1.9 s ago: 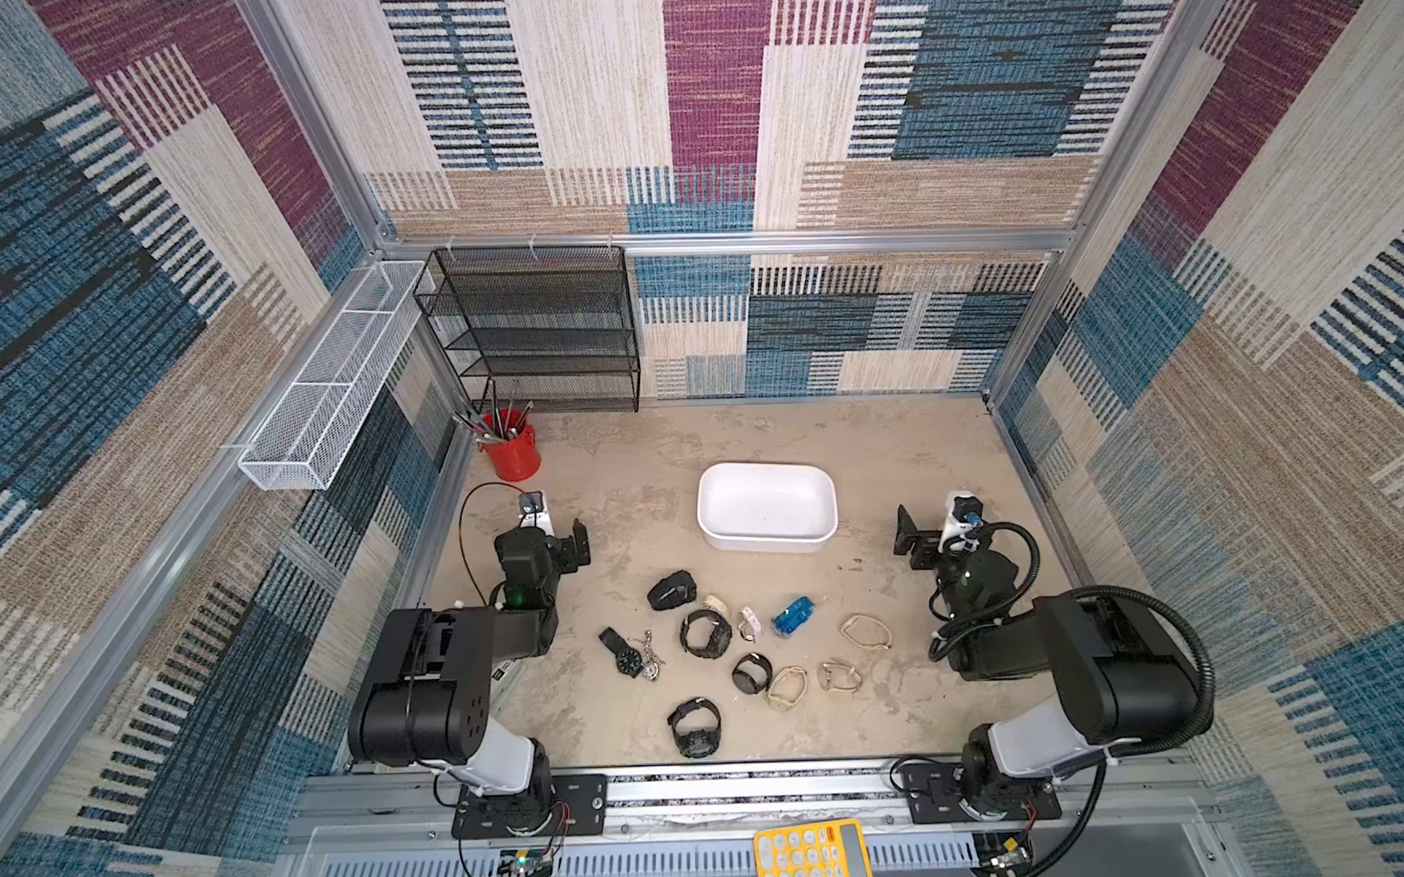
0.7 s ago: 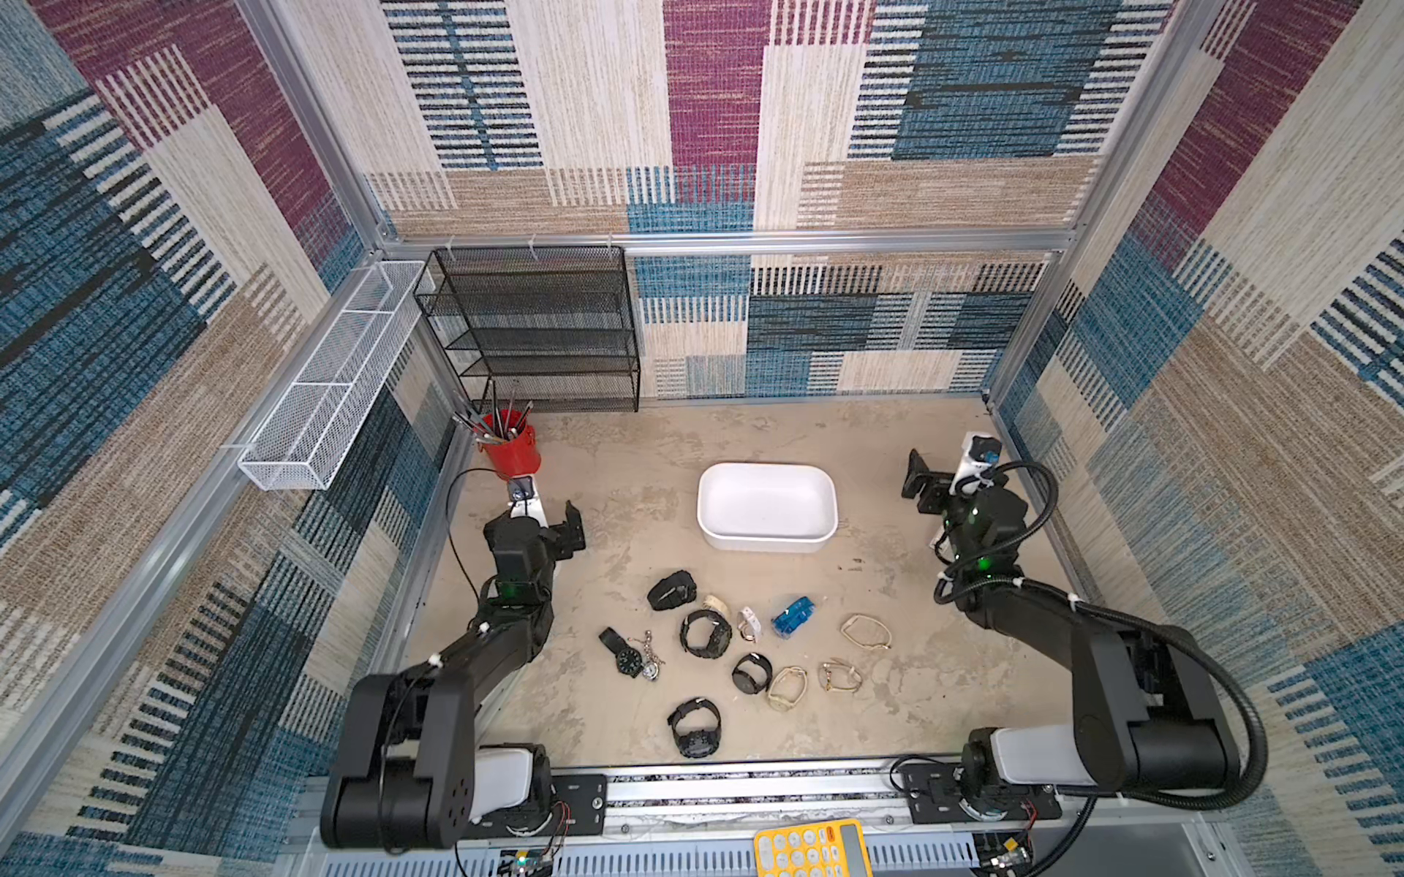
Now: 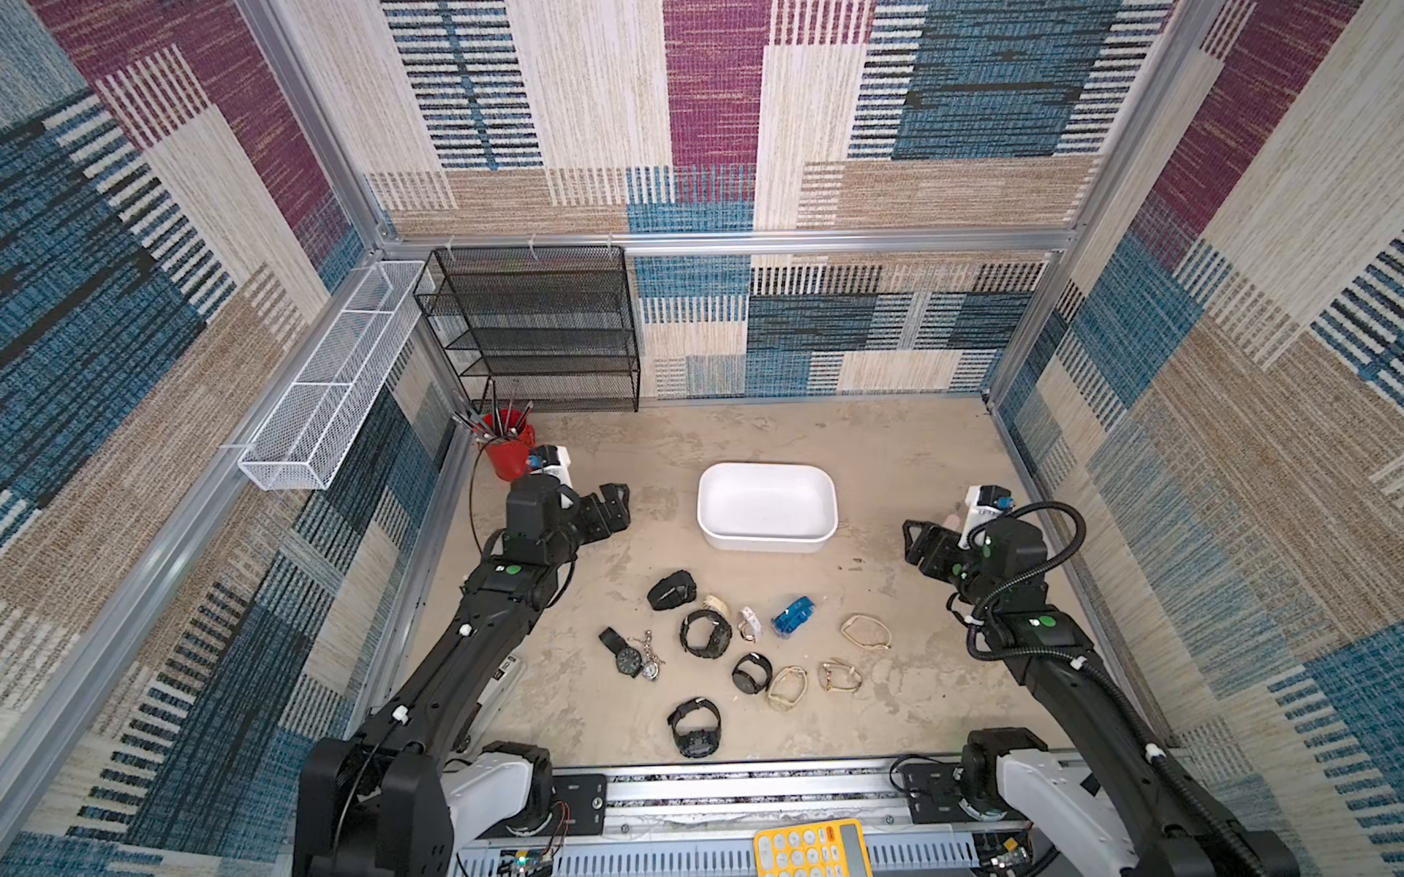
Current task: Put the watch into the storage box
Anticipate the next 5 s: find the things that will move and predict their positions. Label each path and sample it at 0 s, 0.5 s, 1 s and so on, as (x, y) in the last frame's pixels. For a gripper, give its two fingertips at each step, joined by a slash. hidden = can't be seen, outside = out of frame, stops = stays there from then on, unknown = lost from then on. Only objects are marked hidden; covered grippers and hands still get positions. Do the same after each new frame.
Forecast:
beige strap watch: (867, 631) (867, 631) (866, 628) (865, 625) (862, 621) (860, 616) (860, 616) (860, 579) (840, 520) (781, 500) (750, 500)
robot's left gripper: (579, 503)/(628, 489) (644, 516)/(694, 521) (661, 529)/(708, 538) (663, 531)/(709, 542) (663, 533)/(709, 543) (665, 534)/(711, 544) (666, 532)/(712, 543) (668, 534)/(713, 545) (663, 529)/(709, 539) (645, 540)/(693, 544) (642, 550)/(690, 553)
robot's right gripper: (905, 525)/(944, 539) (872, 596)/(903, 610) (874, 628)/(897, 638) (884, 630)/(891, 633) (882, 621)/(883, 621) (867, 619)/(892, 627) (873, 619)/(880, 621) (877, 583)/(879, 584) (856, 514)/(859, 514) (792, 490)/(794, 490) (758, 489)/(760, 489)

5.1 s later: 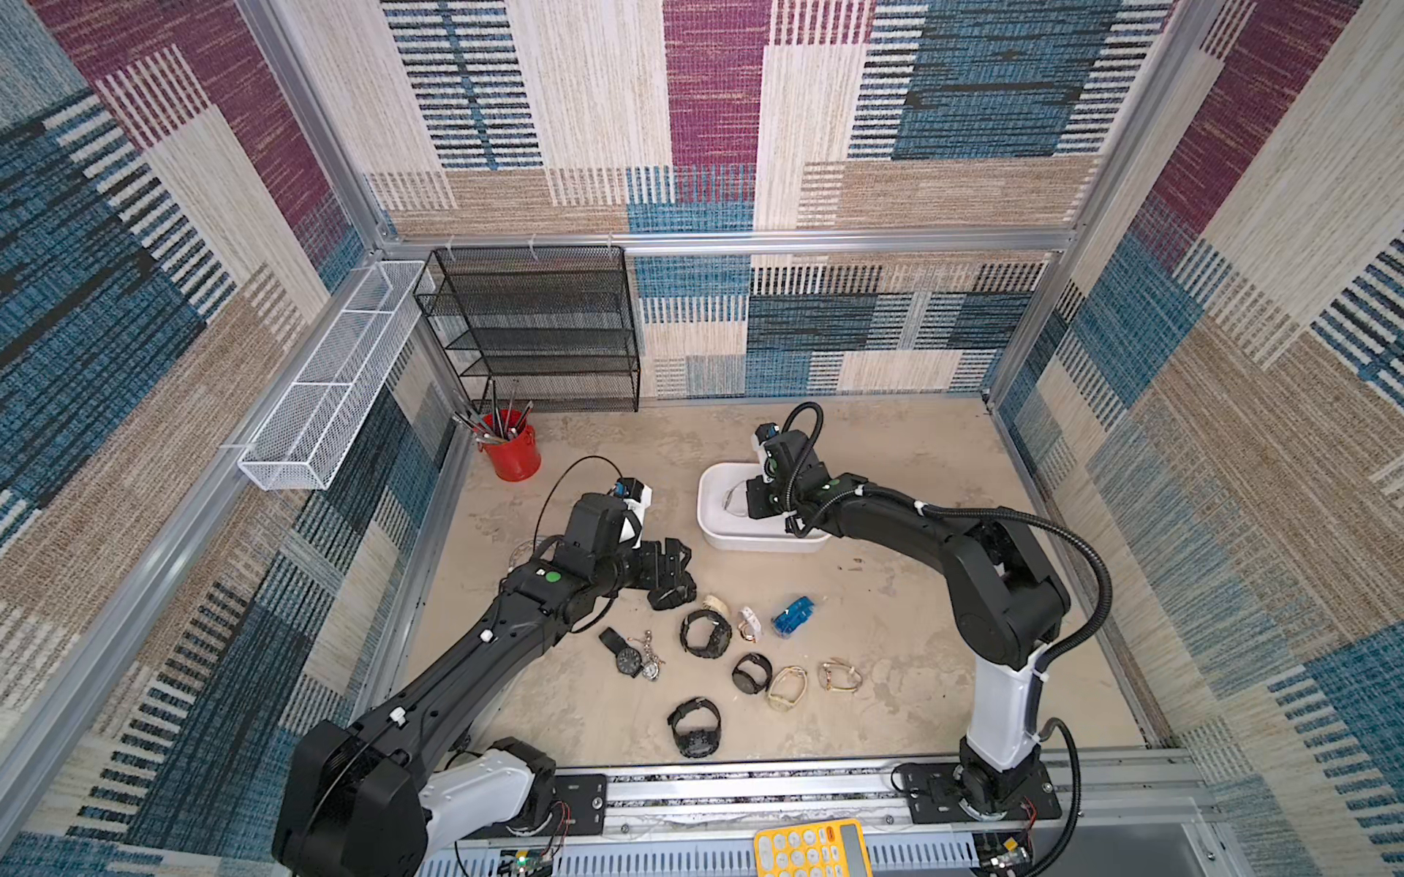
chunky black watch: (671, 590) (671, 590) (671, 590) (671, 590) (671, 590) (671, 590) (675, 586) (678, 581) (689, 567) (712, 539) (735, 511)
robot's left gripper: (641, 551)/(690, 554) (639, 558)/(688, 562) (636, 560)/(685, 564) (637, 562)/(685, 566) (637, 584)/(681, 590) (643, 590)/(685, 598) (651, 587)/(685, 594) (665, 587)/(679, 590) (670, 574)/(683, 577) (677, 543)/(690, 545) (719, 515)/(731, 518)
robot's right gripper: (753, 490)/(755, 490) (740, 495)/(742, 495) (727, 490)/(750, 486) (749, 507)/(796, 496) (755, 499)/(802, 488) (754, 497)/(801, 486) (754, 496)/(801, 485) (752, 507)/(797, 494) (745, 552)/(781, 530) (745, 553)/(781, 530) (791, 520)/(835, 512)

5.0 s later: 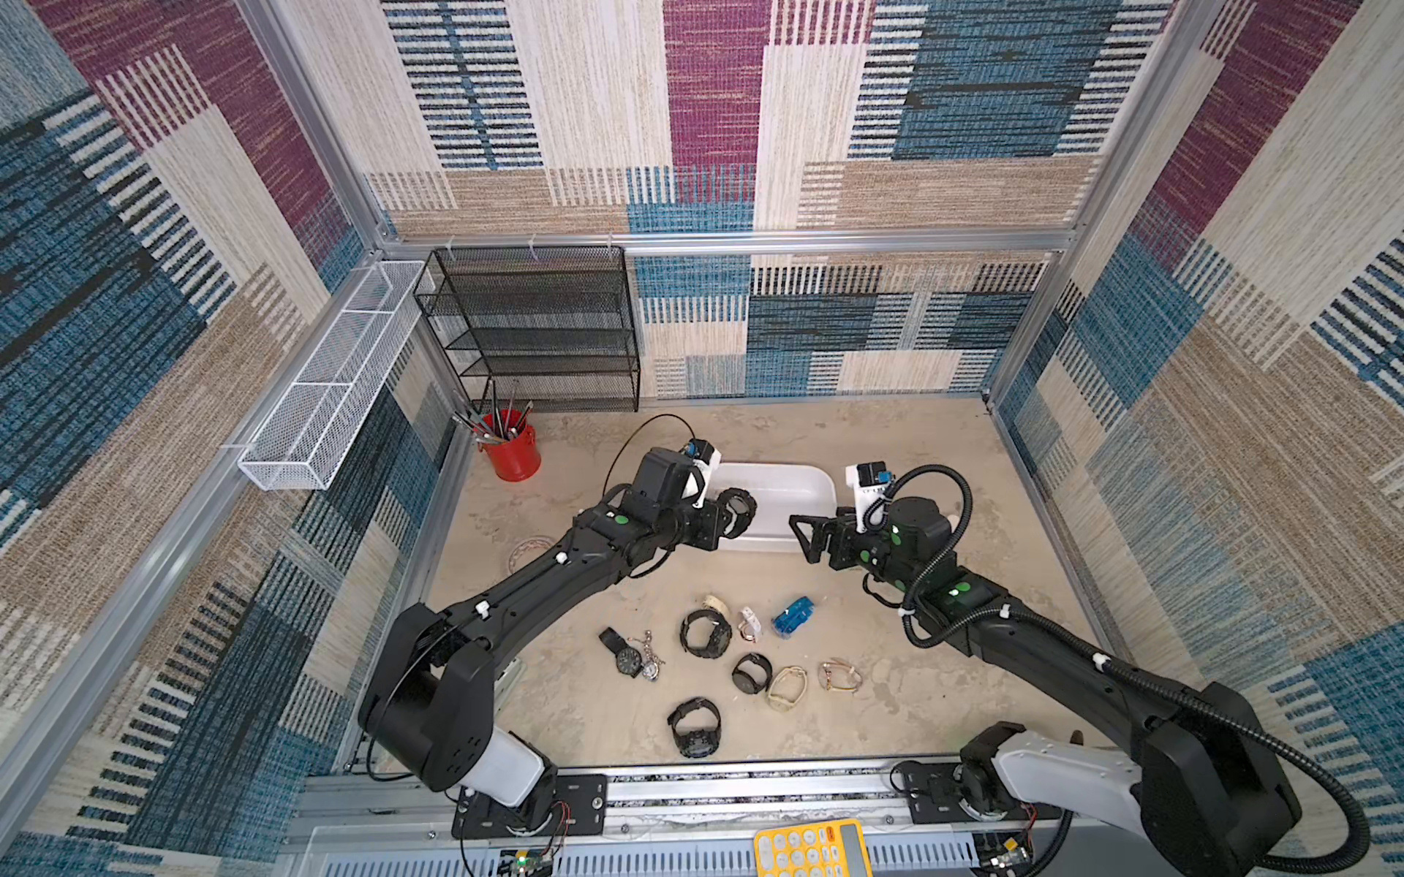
chunky black watch: (735, 511) (784, 497) (801, 497) (809, 500) (805, 506) (799, 504) stops
robot's left gripper: (719, 515)/(731, 518) (768, 498)/(780, 501) (791, 497)/(802, 499) (798, 499)/(808, 501) (793, 508)/(802, 507) (779, 505)/(807, 499) (771, 487)/(813, 479) (736, 480)/(783, 485) (714, 513)/(762, 536) (719, 524)/(767, 553) (721, 527)/(768, 556)
robot's right gripper: (791, 520)/(835, 512) (812, 512)/(857, 509) (814, 513)/(861, 511) (817, 511)/(864, 508) (820, 511)/(868, 509) (821, 509)/(869, 507) (820, 506)/(869, 504) (821, 510)/(871, 508) (821, 528)/(871, 527) (832, 596)/(875, 601) (850, 654)/(883, 665)

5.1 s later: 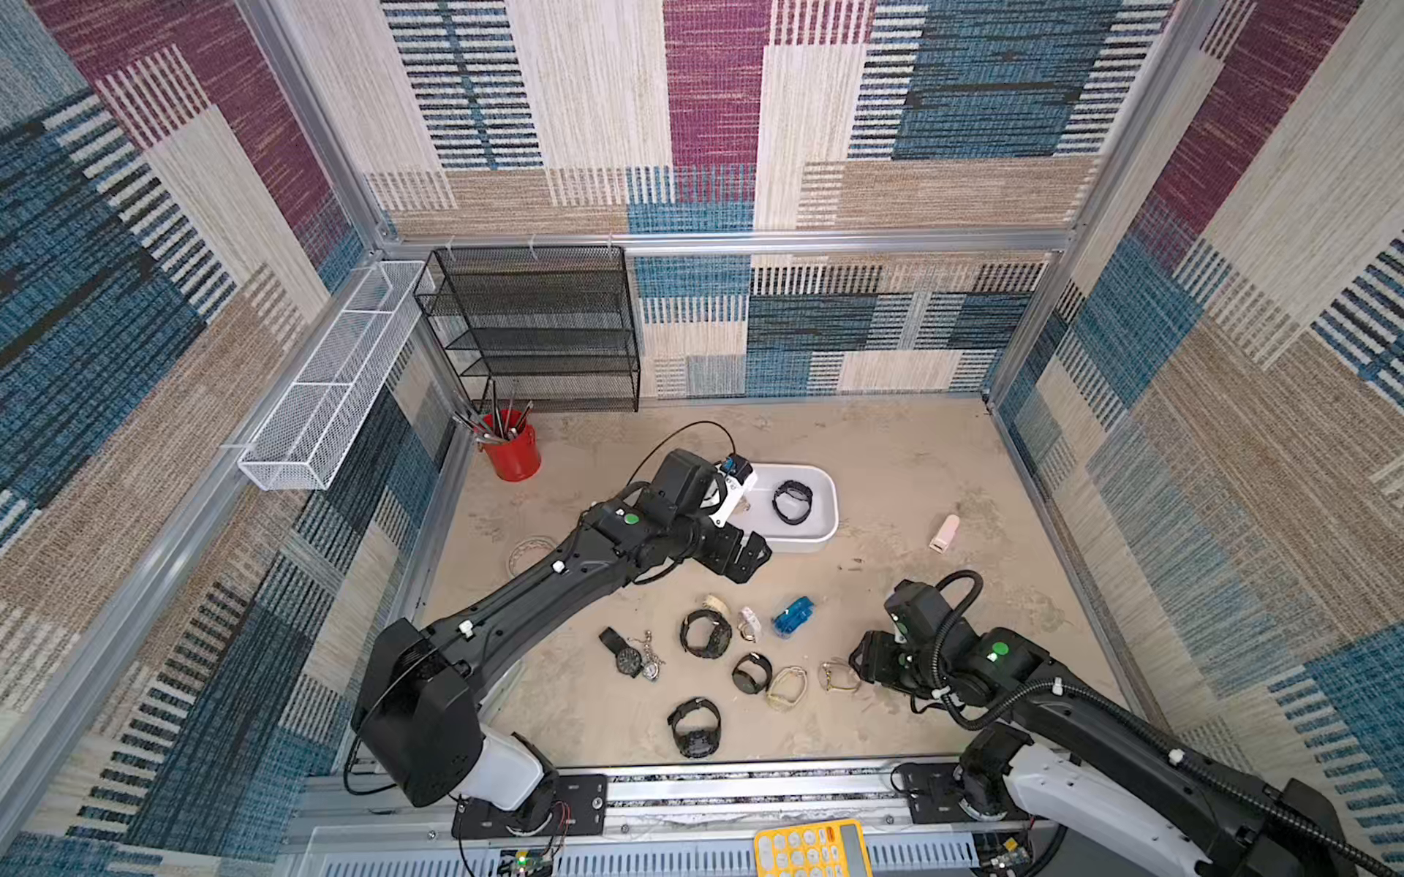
rose gold watch: (840, 675) (840, 675) (839, 646) (838, 617) (815, 561) (798, 519) (787, 515) (784, 523) stops
robot's left gripper: (722, 527)/(769, 555) (721, 529)/(769, 558) (721, 529)/(768, 558) (719, 529)/(767, 558) (710, 523)/(760, 552) (704, 518)/(754, 547) (703, 516)/(754, 546) (700, 517)/(751, 546) (700, 518)/(750, 547) (698, 520)/(748, 549) (641, 549)/(694, 565)
robot's right gripper: (850, 661)/(882, 671) (850, 678)/(874, 685) (856, 676)/(860, 677) (853, 630)/(856, 631) (825, 539)/(828, 540) (813, 511)/(815, 511) (802, 521)/(804, 521) (790, 515)/(811, 512) (788, 502)/(836, 495) (790, 518)/(836, 506) (776, 519)/(818, 504)

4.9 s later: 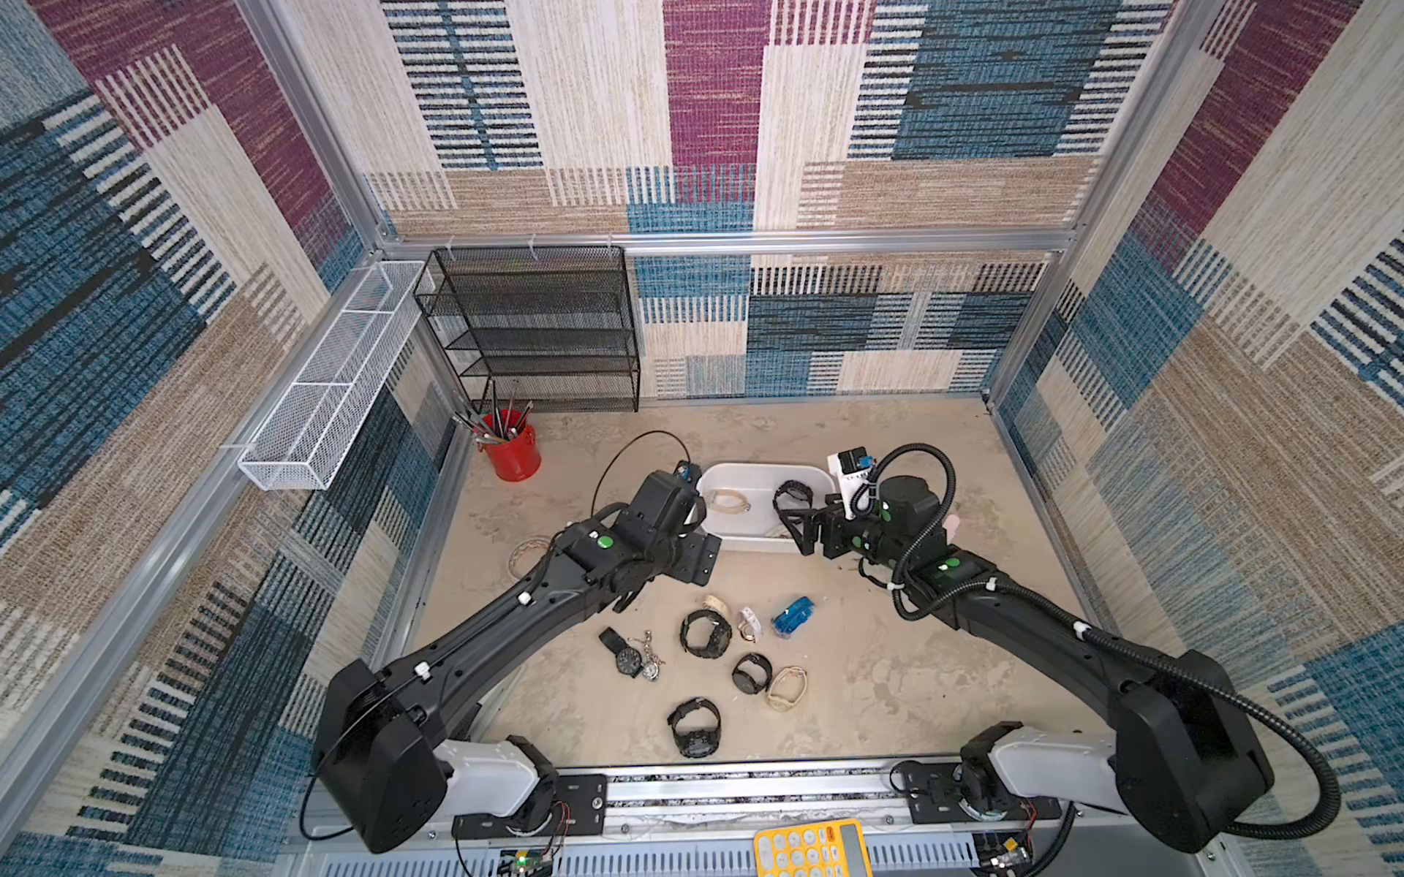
flat black strap watch: (621, 651) (621, 651) (622, 651) (623, 651) (625, 648) (631, 642) (644, 601) (664, 555) (698, 519) (737, 499) (756, 495)
robot's left gripper: (659, 530)/(711, 550) (592, 605)/(638, 601) (581, 649)/(620, 635) (596, 643)/(628, 631) (605, 640)/(625, 633) (622, 623)/(626, 621) (637, 583)/(640, 582) (659, 540)/(662, 539) (692, 504)/(696, 503) (737, 485)/(741, 485) (757, 486)/(760, 486)
robot's right gripper: (781, 515)/(824, 500) (755, 523)/(796, 503) (742, 535)/(781, 510) (739, 537)/(778, 511) (738, 538)/(777, 512) (735, 538)/(774, 511) (734, 549)/(769, 520) (734, 551)/(769, 523) (741, 536)/(783, 517) (774, 518)/(824, 510) (788, 520)/(838, 516)

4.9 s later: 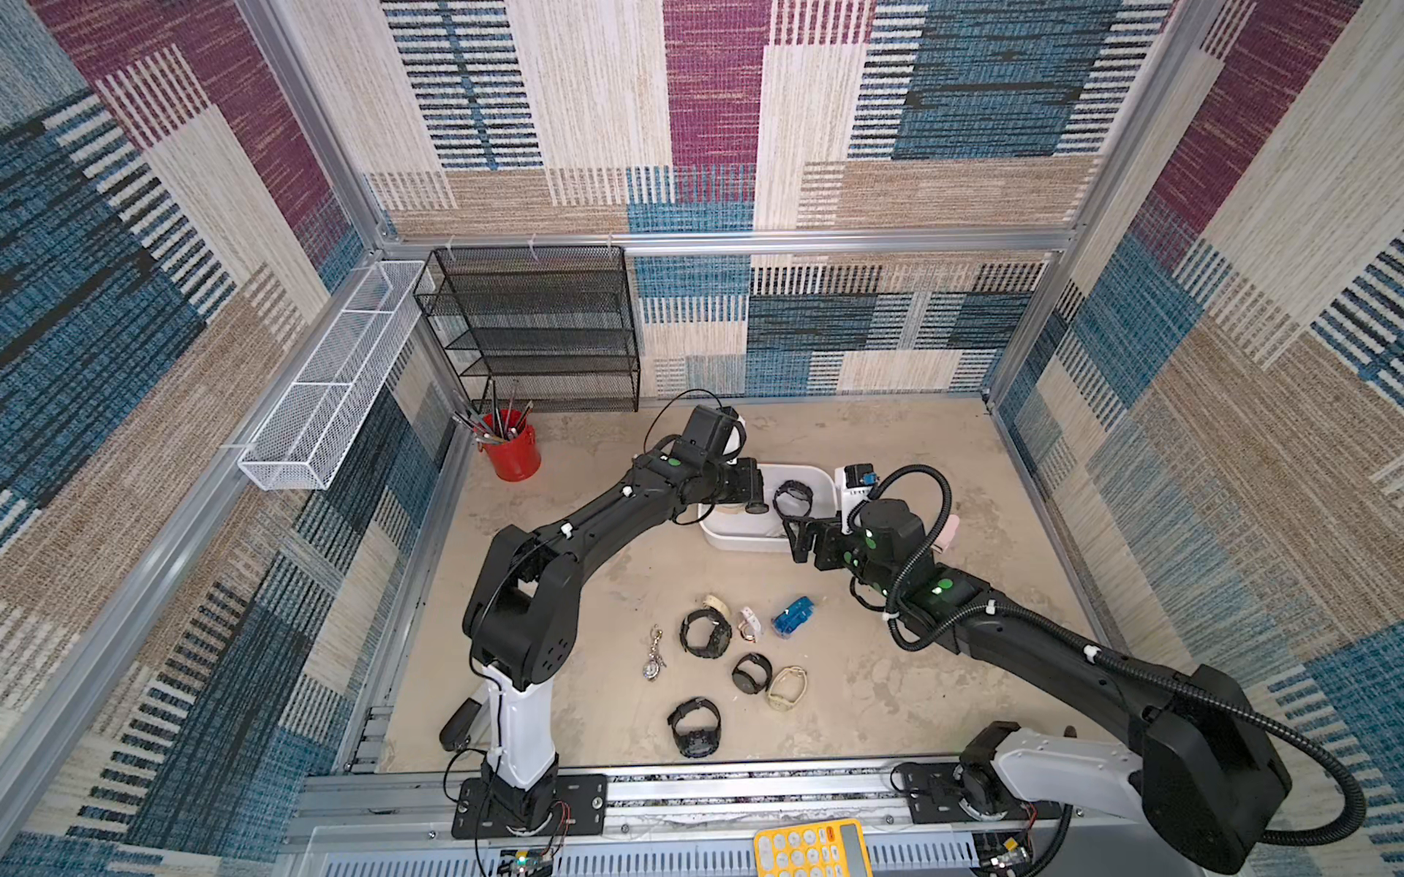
robot's left gripper: (754, 485)/(758, 484) (761, 494)/(765, 494) (753, 500)/(771, 500) (738, 496)/(786, 495) (726, 486)/(776, 488) (686, 521)/(736, 532) stops
robot's right gripper: (786, 519)/(836, 515) (793, 519)/(843, 516) (793, 519)/(843, 517) (795, 518)/(845, 516) (797, 520)/(847, 517) (791, 545)/(840, 547) (789, 589)/(828, 597) (784, 596)/(821, 606) (779, 596)/(808, 604) (782, 596)/(792, 599) (783, 572)/(790, 574)

